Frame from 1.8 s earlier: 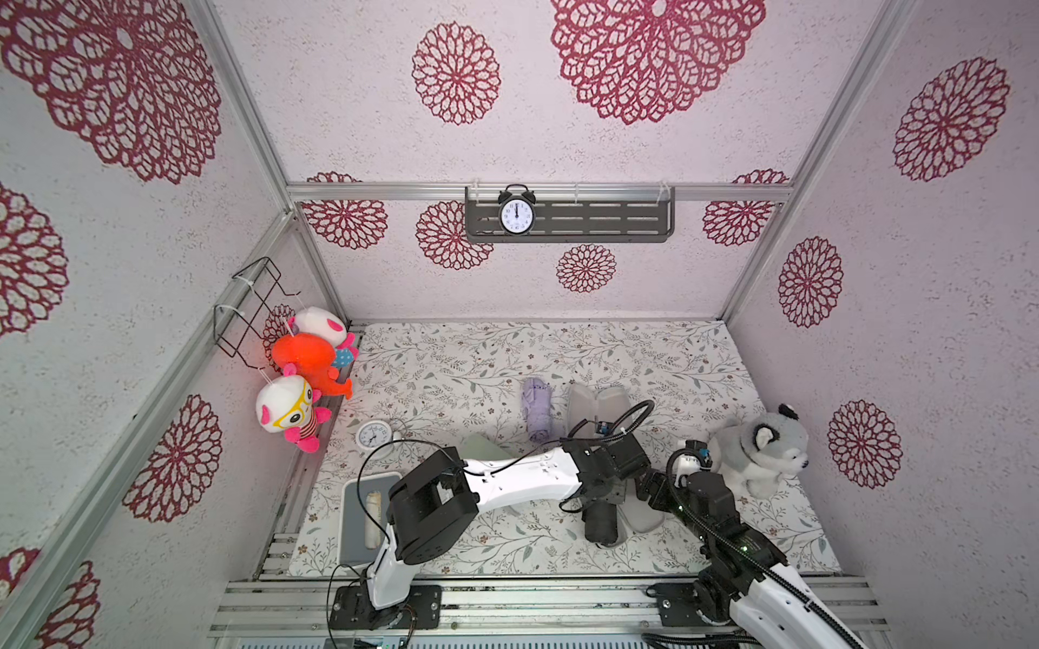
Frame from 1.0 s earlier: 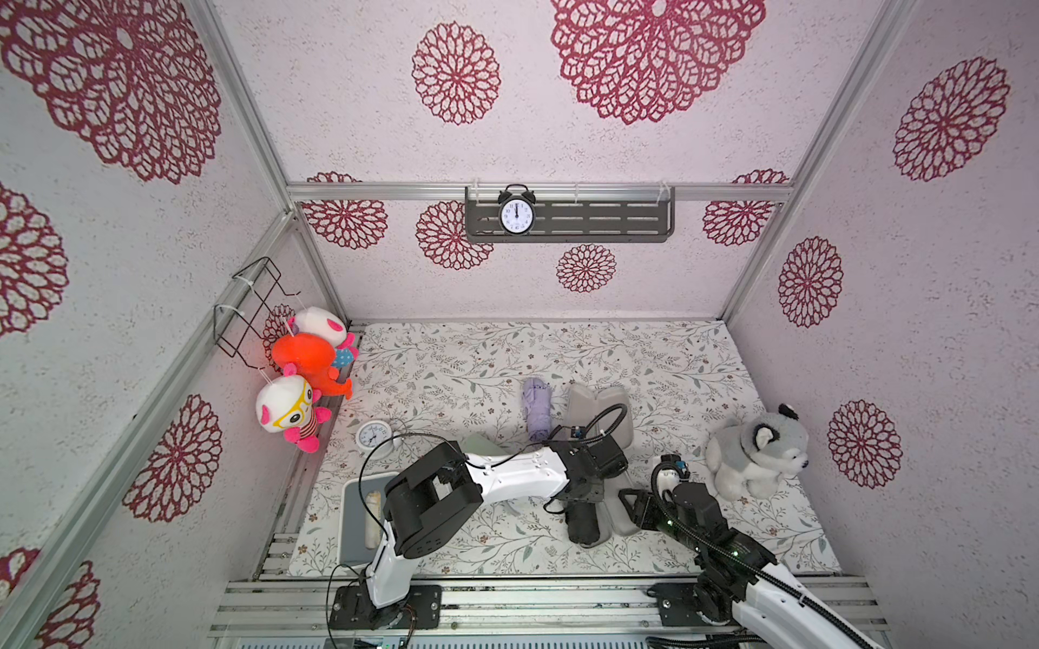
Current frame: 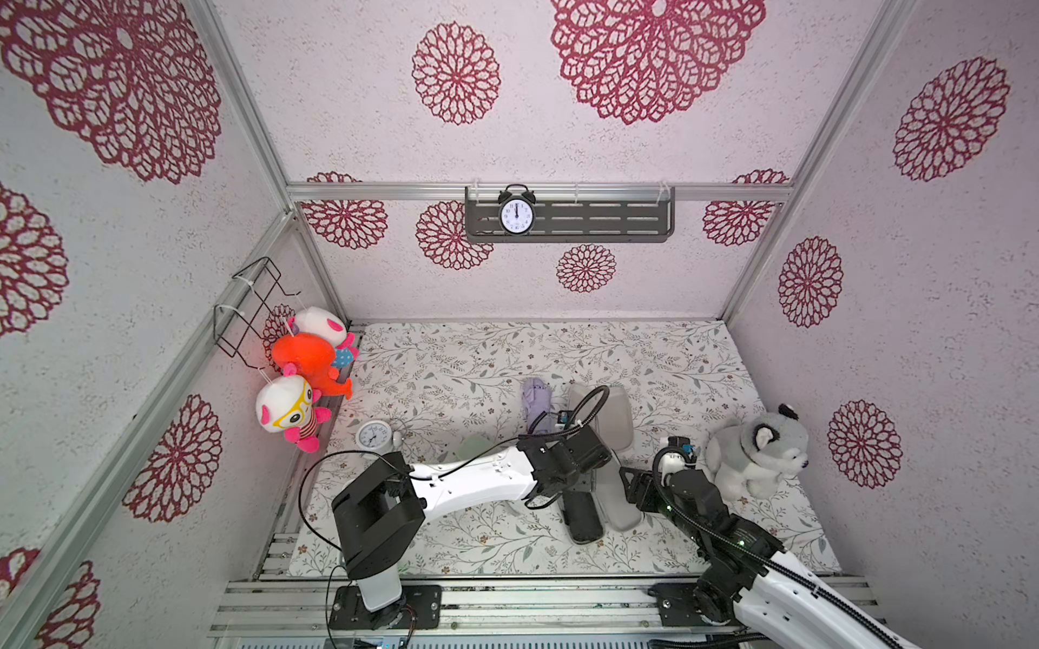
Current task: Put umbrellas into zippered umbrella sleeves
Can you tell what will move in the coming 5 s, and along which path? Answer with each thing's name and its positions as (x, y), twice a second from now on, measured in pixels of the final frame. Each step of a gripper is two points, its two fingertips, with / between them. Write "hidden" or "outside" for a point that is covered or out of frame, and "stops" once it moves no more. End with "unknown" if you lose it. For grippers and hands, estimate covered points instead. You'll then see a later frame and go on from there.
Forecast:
black zippered umbrella sleeve: (599, 498) (599, 495) (592, 498) (584, 503) (581, 504) (583, 503) (581, 499) (573, 488) (570, 485) (567, 491) (568, 505)
robot's left gripper: (559, 470)/(588, 471) (544, 478)/(554, 480) (550, 483)/(556, 484) (541, 486)/(544, 486) (539, 494)/(570, 493) (560, 490)/(575, 488) (560, 490)/(572, 488) (554, 481)/(563, 479) (555, 479)/(563, 478) (554, 479)/(561, 479) (553, 490)/(570, 490)
robot's right gripper: (621, 471)/(647, 475) (645, 458)/(659, 462) (602, 468)/(611, 469) (575, 477)/(587, 475) (575, 479)/(589, 479) (594, 479)/(615, 482) (575, 481)/(590, 483) (570, 474)/(582, 476) (568, 471)/(579, 474) (569, 474)/(577, 476) (572, 487)/(578, 487)

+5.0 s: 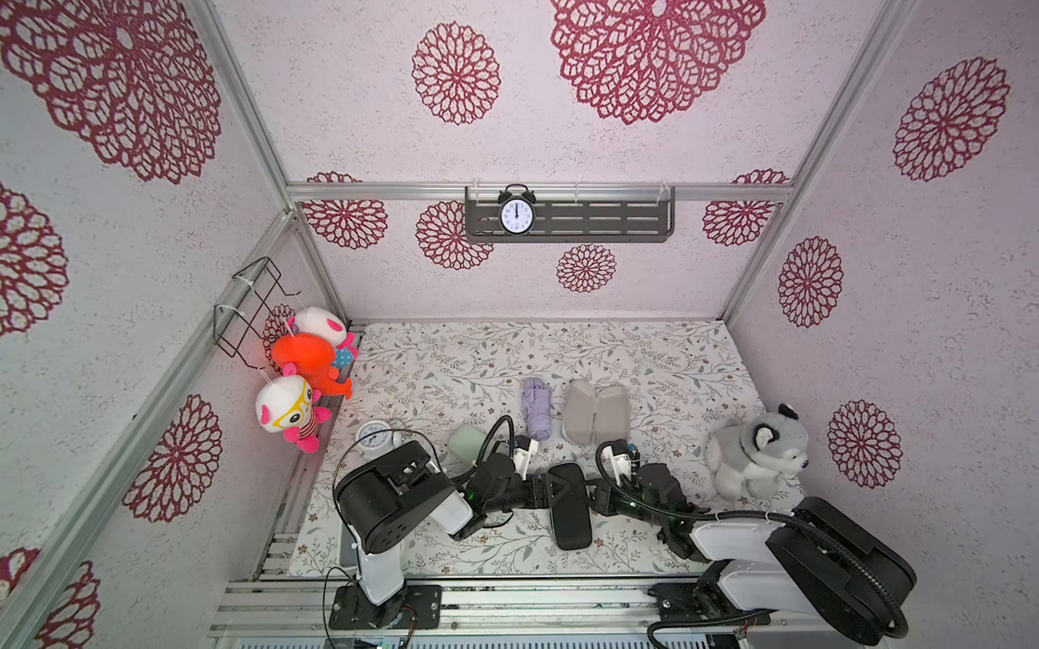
black zippered umbrella sleeve: (568, 506) (563, 503) (563, 503) (553, 485) (538, 475) (534, 473) (534, 472) (534, 472) (534, 467) (529, 467) (529, 457)
robot's left gripper: (553, 490)/(570, 490) (557, 487)/(567, 486) (560, 485)/(566, 485) (561, 467)/(567, 468) (533, 448)/(539, 449) (532, 450)/(538, 450) (533, 448)/(539, 448) (533, 448)/(539, 448) (531, 443)/(537, 442) (525, 446)/(532, 444) (523, 436)/(531, 435)
robot's right gripper: (572, 487)/(578, 487) (567, 484)/(572, 484) (564, 485)/(575, 484) (589, 436)/(605, 430) (578, 459)/(592, 441) (559, 470)/(565, 454) (553, 459)/(556, 452) (555, 460)/(555, 458) (548, 498)/(548, 496) (538, 516)/(539, 514) (521, 511)/(522, 510)

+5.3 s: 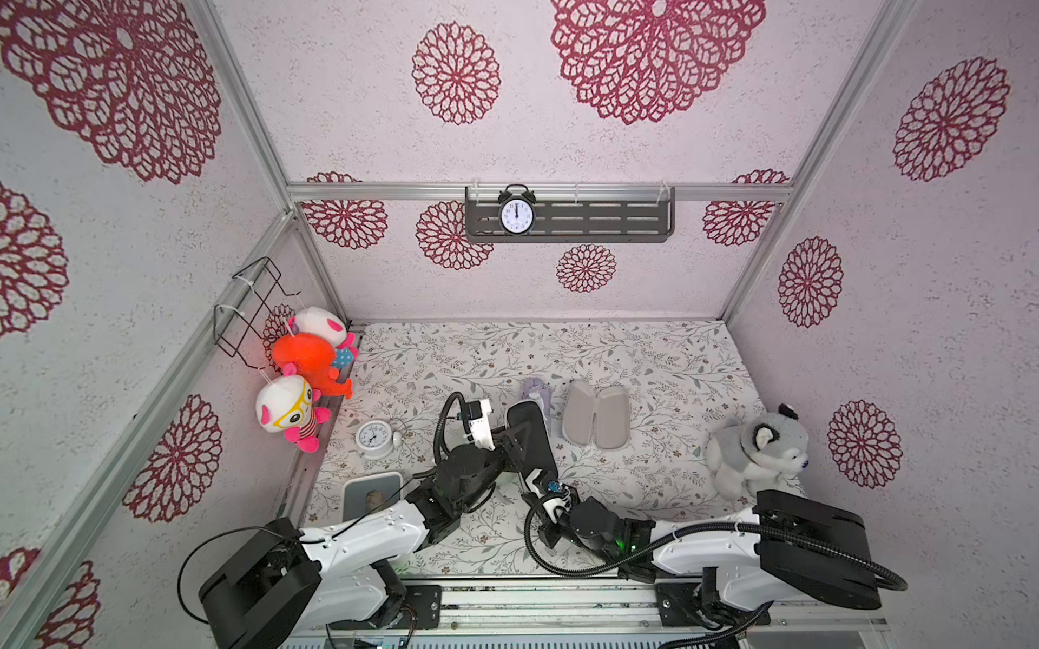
black zippered umbrella sleeve: (532, 448) (527, 442) (530, 439) (546, 450) (569, 473) (583, 487) (593, 486) (600, 485) (598, 485) (596, 485) (586, 484)
robot's left gripper: (522, 426)/(531, 425) (512, 422)/(522, 421) (511, 420)/(520, 419) (550, 434)/(558, 432) (574, 468)/(581, 465) (549, 487)/(571, 479) (549, 443)/(578, 449) (569, 466)/(592, 480) (574, 475)/(590, 486) (569, 473)/(584, 482) (559, 477)/(572, 482)
robot's right gripper: (522, 496)/(523, 495) (513, 481)/(515, 480) (506, 465)/(507, 464) (540, 478)/(541, 477) (571, 508)/(572, 507) (576, 511)/(577, 511) (611, 508)/(612, 508) (623, 509)/(624, 509) (603, 510)/(604, 510) (586, 515)/(587, 515) (556, 519)/(557, 518)

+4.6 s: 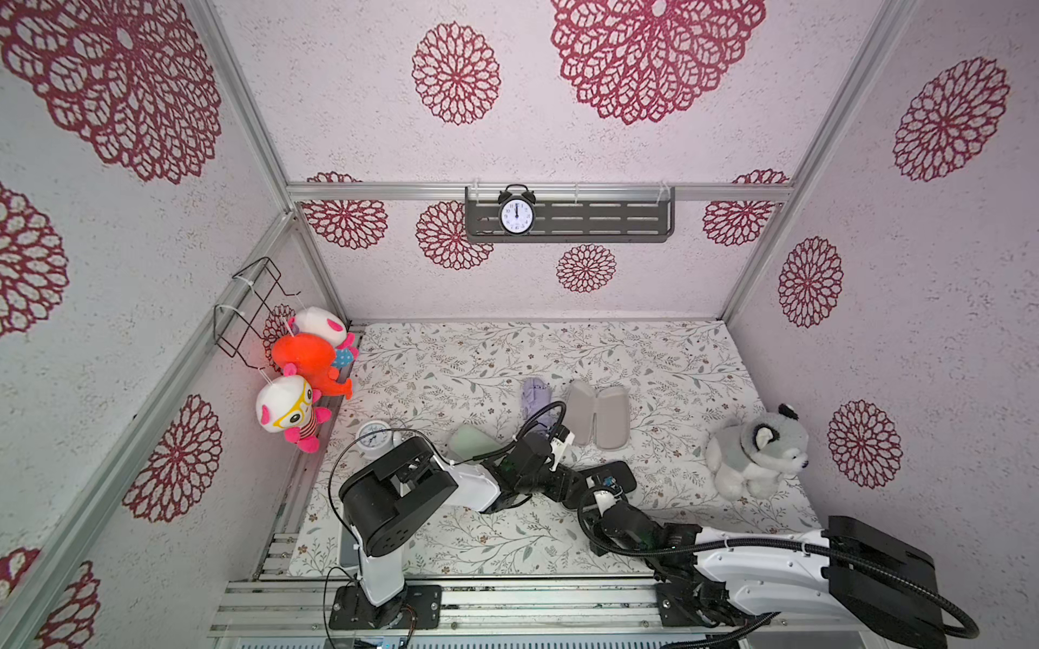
black zippered umbrella sleeve: (596, 485) (585, 484) (574, 484) (578, 486) (584, 489) (581, 490) (602, 483) stops
robot's left gripper: (568, 474)/(583, 482) (557, 477)/(569, 481) (550, 495)/(563, 498) (562, 504)/(573, 506) (565, 508)/(575, 509) (562, 508)/(571, 508) (564, 529)/(578, 532) (556, 467)/(578, 475) (599, 444)/(617, 457) (598, 447)/(612, 458) (593, 444)/(604, 449)
robot's right gripper: (584, 516)/(585, 516) (554, 518)/(555, 517) (567, 530)/(568, 529) (576, 538)/(577, 537) (562, 532)/(563, 532) (556, 528)/(557, 527) (586, 528)/(587, 528) (598, 529)/(599, 529) (615, 525)/(616, 525) (616, 528)/(618, 528) (602, 527)/(604, 527)

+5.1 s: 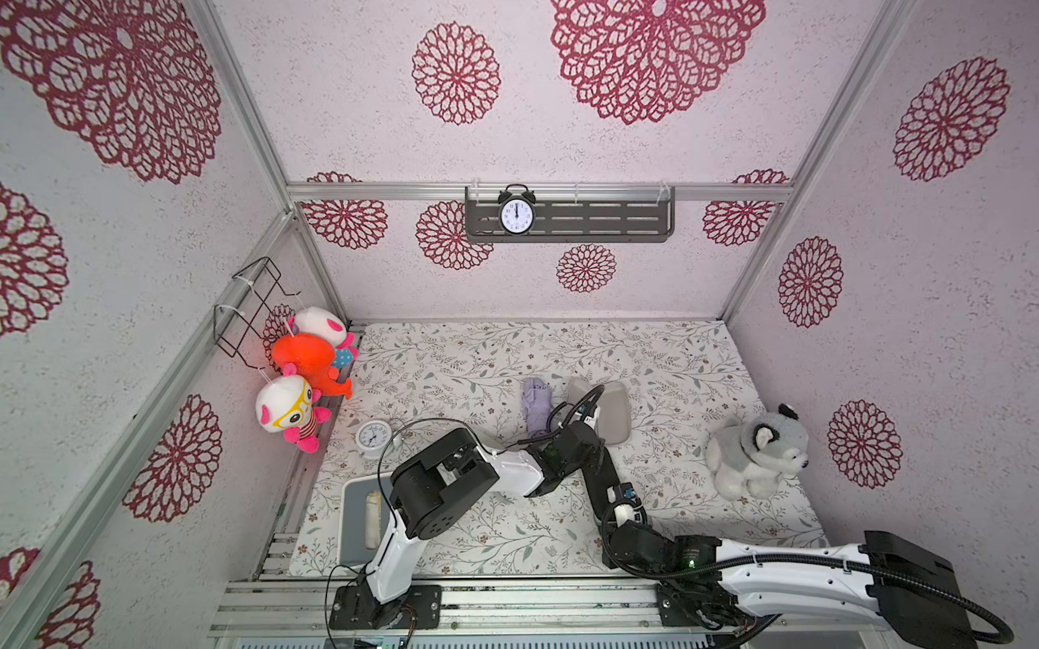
black zippered umbrella sleeve: (602, 482) (596, 484) (596, 478) (597, 477) (588, 481) (577, 486) (569, 490) stops
robot's left gripper: (592, 446)/(603, 450) (571, 465)/(582, 469) (547, 491)/(569, 502) (594, 429)/(615, 442) (594, 440)/(611, 451) (572, 449)/(586, 457) (544, 457)/(566, 466) (566, 474)/(585, 484) (567, 478)/(584, 484) (572, 478)/(585, 481) (554, 490)/(573, 497)

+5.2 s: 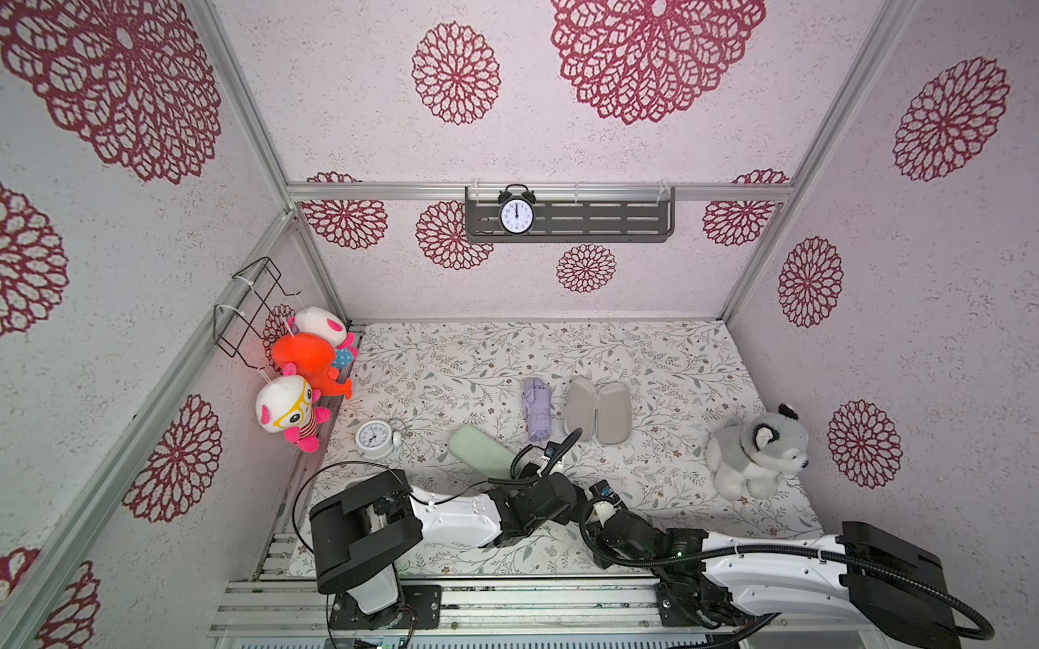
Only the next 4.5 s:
black zippered umbrella sleeve: (567, 495) (565, 491) (562, 487) (560, 484) (558, 480) stops
robot's left gripper: (559, 489)/(567, 492) (560, 490)/(566, 491) (569, 488)/(572, 488) (562, 484)/(566, 483) (556, 482)/(564, 483) (538, 492)/(544, 493) (566, 520)/(568, 520) (594, 515)/(596, 516) (581, 474)/(604, 484) (513, 397)/(547, 395)
robot's right gripper: (586, 528)/(587, 528) (587, 532)/(588, 531) (584, 533)/(585, 532) (565, 528)/(567, 527) (573, 499)/(589, 494) (596, 470)/(616, 468) (601, 412)/(626, 413) (591, 414)/(613, 414) (594, 405)/(626, 405) (611, 393)/(643, 398)

